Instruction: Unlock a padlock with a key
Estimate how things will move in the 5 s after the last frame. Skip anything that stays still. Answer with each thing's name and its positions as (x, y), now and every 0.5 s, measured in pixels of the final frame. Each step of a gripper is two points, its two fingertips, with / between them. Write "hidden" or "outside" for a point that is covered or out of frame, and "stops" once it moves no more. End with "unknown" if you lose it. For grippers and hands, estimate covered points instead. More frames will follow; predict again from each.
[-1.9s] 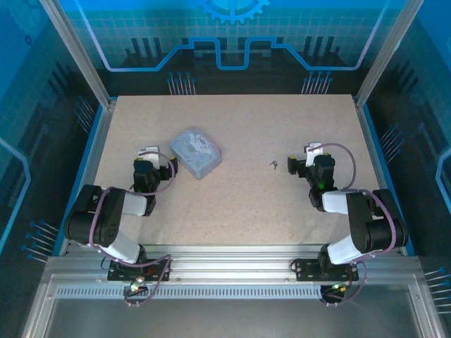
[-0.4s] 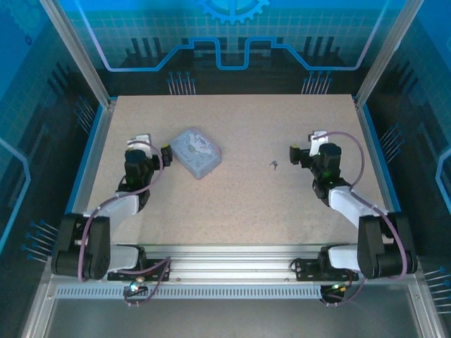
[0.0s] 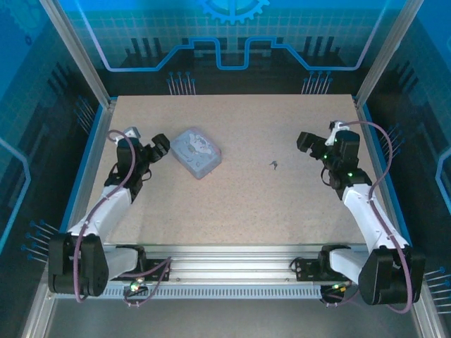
light blue tin box: (196, 153) (196, 153) (205, 149) (233, 151) (233, 151) (223, 153) (219, 155) (218, 157) (222, 161) (226, 168) (233, 169)
small metal padlock: hidden hidden hidden (252, 159) (252, 159) hidden hidden (234, 165) (232, 174) (230, 185) (234, 188)
robot's left gripper: (138, 149)/(158, 136) (160, 153)/(177, 139) (179, 138)/(195, 127) (210, 141)/(227, 134) (193, 156)/(212, 148) (175, 171)/(193, 161) (170, 180)/(187, 168) (190, 181)/(205, 167) (198, 167)/(212, 153) (196, 166)/(209, 153) (207, 165)/(221, 152)
robot's right gripper: (304, 134)/(326, 143) (293, 151)/(313, 160) (291, 156)/(311, 164) (275, 163)/(295, 170) (247, 150)/(265, 155) (223, 163)/(240, 164) (218, 163)/(238, 160) (221, 131)/(240, 131) (216, 137)/(232, 137) (230, 167)/(246, 165) (239, 171)/(256, 171)

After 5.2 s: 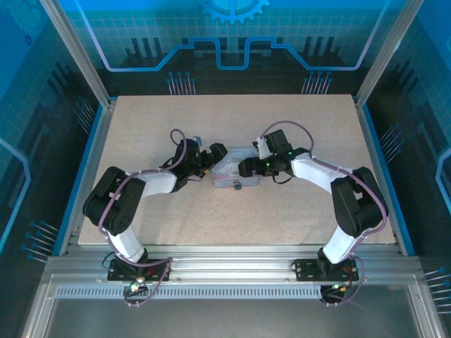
small silver key: hidden hidden hidden hidden (274, 165) (274, 165) (273, 159) (272, 151) (256, 151) (245, 172) (242, 174)
robot's left gripper: (210, 161)/(224, 148) (205, 159)/(219, 147) (200, 166)/(219, 158) (213, 180)/(236, 179) (220, 186)/(242, 185) (219, 188)/(242, 187) (219, 189)/(241, 188) (210, 176)/(231, 171) (218, 153)/(230, 147) (232, 148)/(238, 145) (248, 158)/(251, 156)
robot's right gripper: (240, 169)/(258, 170) (244, 166)/(262, 168) (265, 160)/(284, 163) (272, 160)/(285, 163) (272, 161)/(279, 162) (272, 161)/(277, 161) (275, 162)/(275, 162) (272, 145)/(273, 145) (258, 153)/(258, 153) (246, 173)/(247, 173) (243, 174)/(243, 173)

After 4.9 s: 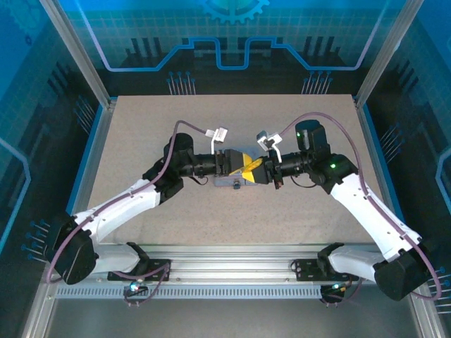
small silver key: (242, 174) (242, 174) (244, 172) (246, 174) (249, 173) (251, 171) (252, 167) (250, 163) (247, 158) (246, 155) (245, 152)
robot's left gripper: (247, 158)/(251, 155) (250, 155)/(250, 155) (244, 152)/(245, 152) (242, 155)/(246, 153) (241, 161)/(247, 158) (250, 165)/(253, 164) (250, 163)/(250, 163) (246, 156)/(247, 156) (241, 153)/(241, 153) stops
robot's right gripper: (243, 174)/(243, 173) (244, 172)/(244, 172) (245, 170)/(246, 170) (249, 170)/(249, 170) (252, 171)/(252, 170) (251, 171)/(251, 170) (251, 172)/(254, 168) (258, 165)/(265, 157) (254, 157)/(258, 155) (252, 151)/(253, 150) (246, 156)/(247, 155)

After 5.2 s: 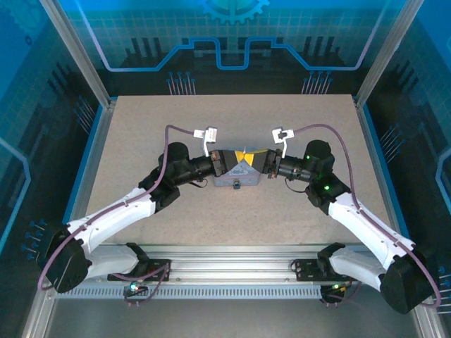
small silver key: (245, 151) (245, 151) (245, 150) (243, 152) (241, 158) (238, 162) (238, 162) (236, 159) (232, 155) (235, 153) (235, 152)
robot's left gripper: (241, 149)/(241, 149) (240, 146)/(241, 146) (238, 148)/(240, 148) (230, 143)/(235, 142) (238, 146)/(241, 146) (239, 148)/(239, 148) (239, 148)/(239, 148) (235, 143)/(235, 143) (225, 141)/(225, 141) (230, 141)/(230, 141) (231, 140)/(231, 140)
robot's right gripper: (246, 155)/(247, 155) (246, 151)/(246, 151) (247, 151)/(247, 151) (246, 156)/(246, 156) (242, 159)/(242, 159) (242, 159)/(242, 159) (242, 160)/(242, 160) (244, 155)/(247, 153) (250, 144)/(258, 145) (244, 145)/(247, 148) (239, 146)/(240, 147)

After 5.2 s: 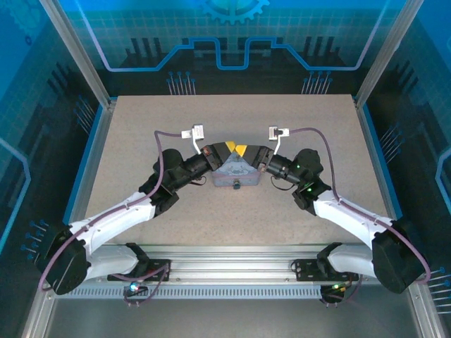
small silver key: (235, 151) (235, 151) (234, 149) (237, 148) (237, 148) (235, 147) (235, 149) (242, 150) (260, 152) (273, 155) hidden
robot's left gripper: (231, 139)/(231, 139) (231, 138)/(231, 138) (230, 138)/(230, 138) (231, 139)/(231, 139) (231, 139)/(232, 139) (231, 138)/(231, 138) (231, 138)/(231, 138) (222, 141)/(227, 138) (203, 165)/(216, 160) (193, 174)/(212, 167) (204, 164)/(222, 156)
robot's right gripper: (238, 146)/(238, 147) (237, 147)/(237, 147) (236, 148)/(237, 149) (242, 146)/(242, 149) (241, 147)/(241, 148) (239, 147)/(239, 148) (239, 147)/(239, 147) (242, 151)/(242, 151) (267, 154)/(267, 155) (281, 155)/(281, 155) (267, 162)/(267, 162)

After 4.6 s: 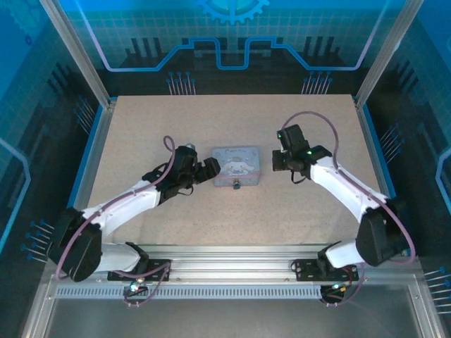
robot's left gripper: (193, 171)/(213, 163) (205, 163)/(223, 155) (203, 161)/(223, 152) (196, 175)/(216, 169) (208, 191)/(227, 189) (221, 182)/(241, 184) (231, 179)/(246, 182) (236, 180)/(247, 182) (241, 180)/(252, 182) (236, 181)/(243, 181) (236, 183)/(238, 183)
robot's right gripper: (281, 157)/(281, 157) (264, 165)/(264, 165) (261, 171)/(261, 170) (268, 161)/(268, 161) (265, 160)/(266, 160) (263, 158)/(264, 158) stops

